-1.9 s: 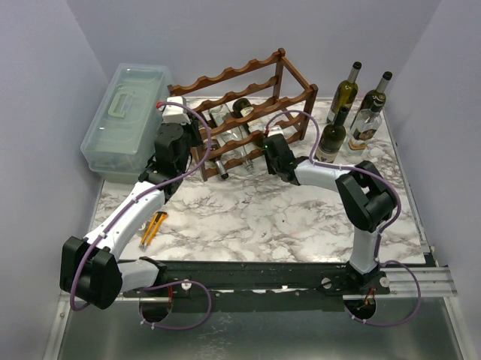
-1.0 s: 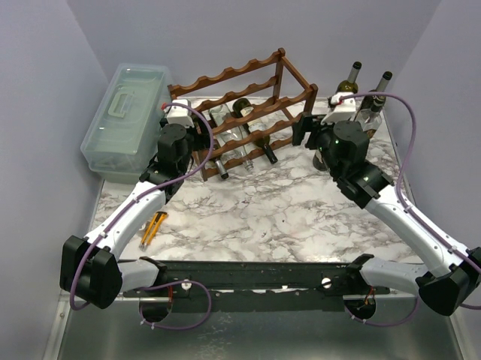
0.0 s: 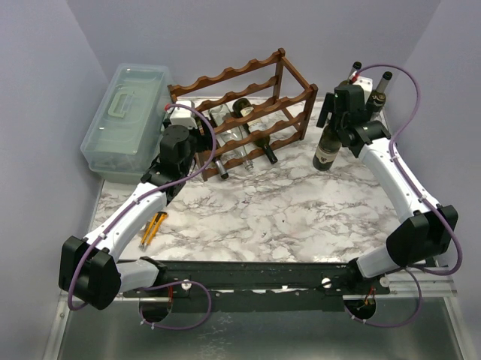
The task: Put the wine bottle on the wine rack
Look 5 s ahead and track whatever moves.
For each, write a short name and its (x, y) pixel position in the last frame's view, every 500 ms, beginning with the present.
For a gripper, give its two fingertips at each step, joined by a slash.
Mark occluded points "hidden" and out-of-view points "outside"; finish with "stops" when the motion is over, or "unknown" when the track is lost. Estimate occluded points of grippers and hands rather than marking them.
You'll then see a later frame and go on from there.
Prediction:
dark green wine bottle with cream label: (331, 139) (331, 139) (331, 139) (331, 139) (325, 146) (314, 157) (298, 169) (284, 164) (279, 162) (272, 186) (267, 206)
robot's left gripper: (189, 128)/(211, 127) (190, 128)/(211, 127) (190, 128)/(211, 127) (190, 128)/(212, 127) (188, 127)/(211, 126) (183, 120)/(208, 119) (261, 147)/(277, 174) (265, 162)/(280, 188) (259, 161)/(273, 181) (246, 165)/(254, 185) (253, 188)/(249, 208)
robot's right gripper: (328, 119)/(353, 126) (328, 126)/(348, 130) (327, 125)/(348, 130) (328, 119)/(350, 123) (334, 120)/(342, 122) (320, 137)/(328, 139) (310, 144)/(317, 145) (300, 142)/(305, 144) (297, 143)/(302, 145) (298, 155)/(315, 154) (289, 190)/(304, 188)

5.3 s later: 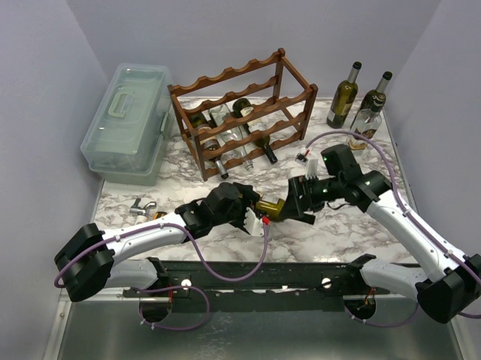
dark green wine bottle with cream label: (267, 208) (266, 210) (265, 213) (265, 214) (264, 212) (281, 190) (309, 166) (301, 156) (303, 150) (297, 150) (292, 148)
robot's left gripper: (253, 188)/(249, 209) (251, 190)/(247, 211) (253, 192)/(248, 212) (253, 194)/(248, 215) (252, 191)/(247, 212) (255, 170)/(257, 196) (231, 136)/(252, 161) (174, 119)/(206, 121) (176, 124)/(199, 123) (186, 124)/(199, 124) (189, 123)/(199, 124)
robot's right gripper: (280, 216)/(294, 211) (282, 216)/(299, 210) (281, 223)/(297, 218) (276, 237)/(288, 231) (279, 235)/(284, 232) (293, 220)/(299, 218) (315, 203)/(324, 202) (311, 192)/(319, 190) (313, 179)/(321, 178) (304, 182)/(311, 181) (297, 176)/(305, 175)

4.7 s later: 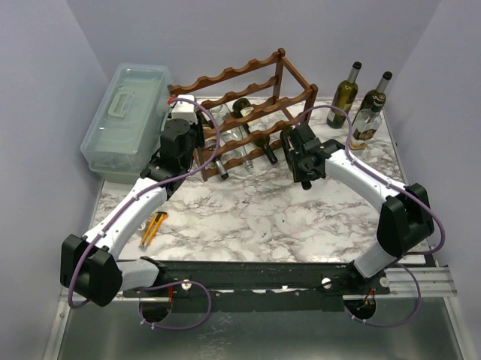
dark green wine bottle with cream label: (294, 151) (291, 145) (288, 136) (285, 131) (284, 130) (286, 130) (285, 129) (284, 128) (281, 125) (276, 122) (275, 122)
robot's right gripper: (299, 179)/(307, 178) (297, 174)/(304, 172) (295, 164)/(302, 162) (293, 155)/(311, 152) (299, 154)/(320, 153) (310, 160)/(322, 162) (310, 161)/(317, 163) (310, 157)/(314, 158) (307, 162)/(308, 163) (299, 156)/(299, 156) (298, 153)/(308, 157)

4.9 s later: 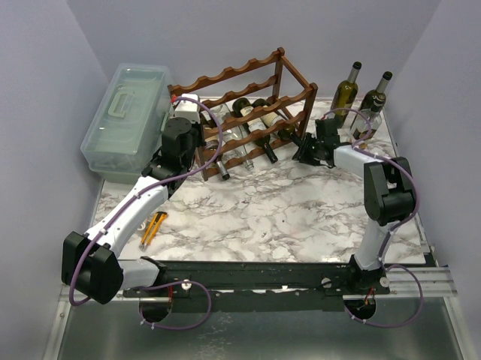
robot's left gripper: (194, 122)/(201, 123) (194, 122)/(201, 123) (195, 122)/(201, 123) (195, 122)/(201, 123) (196, 122)/(202, 122) (196, 122)/(202, 122) (196, 122)/(202, 122) (196, 122)/(202, 122) (196, 122)/(202, 122) (194, 124)/(212, 126) (192, 126)/(218, 130)
robot's right gripper: (294, 158)/(300, 160) (301, 142)/(311, 148) (299, 148)/(303, 150) (298, 148)/(301, 150) (295, 157)/(298, 159) (294, 149)/(297, 151) (292, 149)/(295, 151) (287, 149)/(295, 153) (295, 133)/(311, 136) (354, 81)/(382, 93) (362, 97)/(385, 109)

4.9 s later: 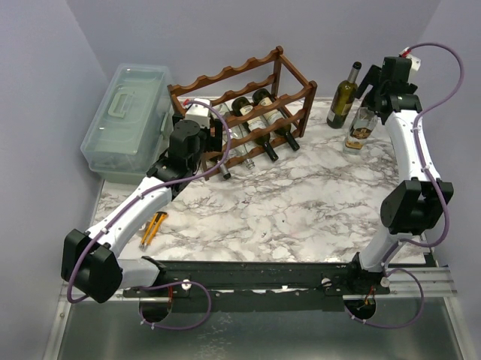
clear square bottle with black and gold label: (362, 126) (360, 126) (338, 137) (294, 173) (257, 197) (248, 192) (245, 187) (236, 198) (231, 209) (243, 209) (244, 211)
robot's left gripper: (192, 126)/(218, 130) (191, 125)/(218, 129) (190, 122)/(217, 126) (200, 118)/(227, 128) (229, 117)/(252, 134) (256, 167)/(269, 188) (250, 170)/(261, 188) (236, 189)/(237, 208) (249, 196)/(247, 215) (254, 197)/(251, 216) (254, 201)/(251, 225)
robot's right gripper: (364, 94)/(388, 106) (366, 108)/(380, 114) (350, 114)/(356, 116) (305, 148)/(312, 147) (280, 174)/(284, 176) (274, 166)/(277, 169) (273, 166)/(276, 169) (276, 166)/(292, 163) (261, 210)/(275, 210) (261, 225)/(272, 224) (265, 233)/(269, 232)

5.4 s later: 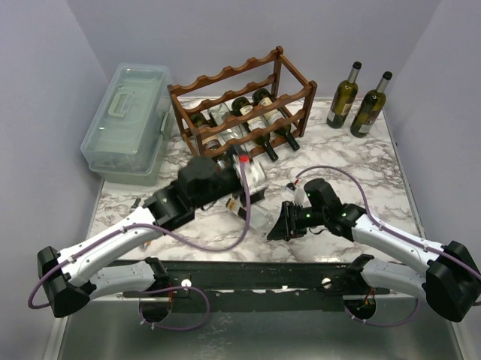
clear square bottle with black and gold label: (250, 213) (245, 212) (239, 207) (234, 193) (234, 176) (236, 166) (237, 157) (236, 153) (235, 147) (230, 140) (220, 139)
robot's left gripper: (253, 153)/(268, 183) (178, 106)/(207, 103) (178, 125)/(197, 120) (182, 122)/(195, 118) (183, 121)/(195, 118) (184, 121)/(195, 118) stops
robot's right gripper: (268, 237)/(272, 237) (264, 229)/(268, 230) (262, 223)/(266, 224) (258, 204)/(262, 205) (257, 188)/(261, 190) (257, 176)/(260, 179) (256, 171)/(259, 174) (254, 168)/(257, 171) (257, 161)/(261, 164) (241, 158)/(245, 160) (225, 158)/(229, 160)

